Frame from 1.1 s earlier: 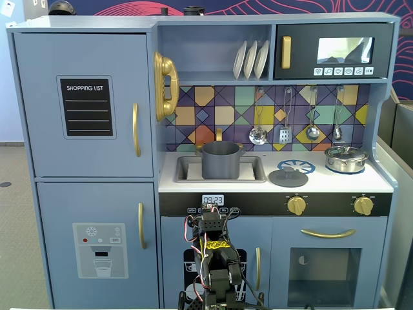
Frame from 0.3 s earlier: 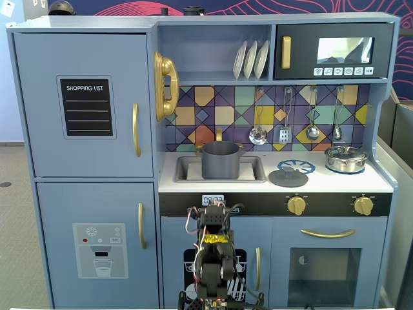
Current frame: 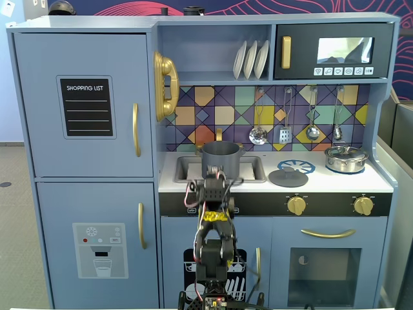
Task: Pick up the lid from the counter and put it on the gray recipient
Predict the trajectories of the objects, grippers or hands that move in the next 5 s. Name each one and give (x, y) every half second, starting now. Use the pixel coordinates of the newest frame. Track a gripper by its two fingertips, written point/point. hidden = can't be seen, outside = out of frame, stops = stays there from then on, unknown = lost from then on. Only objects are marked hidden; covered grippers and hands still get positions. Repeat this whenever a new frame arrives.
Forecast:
gray pot lid: (288, 178) (288, 178) (288, 178) (288, 178) (288, 178) (288, 178) (289, 177) (287, 174) (260, 158) (232, 143) (221, 140)
black robot gripper: (214, 196)/(218, 196) (219, 167)/(224, 167) (256, 163)/(268, 163) (271, 166)/(283, 168) (279, 169)/(293, 170) (285, 171)/(299, 172) (289, 172)/(301, 173) (285, 167)/(291, 168) (257, 152)/(263, 152) (229, 137)/(235, 137) (218, 134)/(224, 134)

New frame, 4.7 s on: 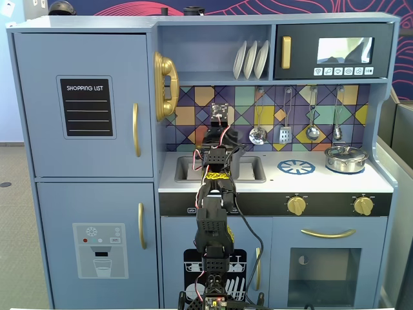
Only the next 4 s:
gray pot lid: (221, 136) (221, 143) (222, 147) stops
black robot gripper: (218, 130)/(224, 130) (218, 137)/(224, 137) (218, 141)/(224, 141) (217, 142)/(226, 141) (217, 142)/(230, 142) (220, 140)/(233, 141) (218, 163)/(230, 164) (216, 192)/(225, 192) (213, 221)/(220, 221)

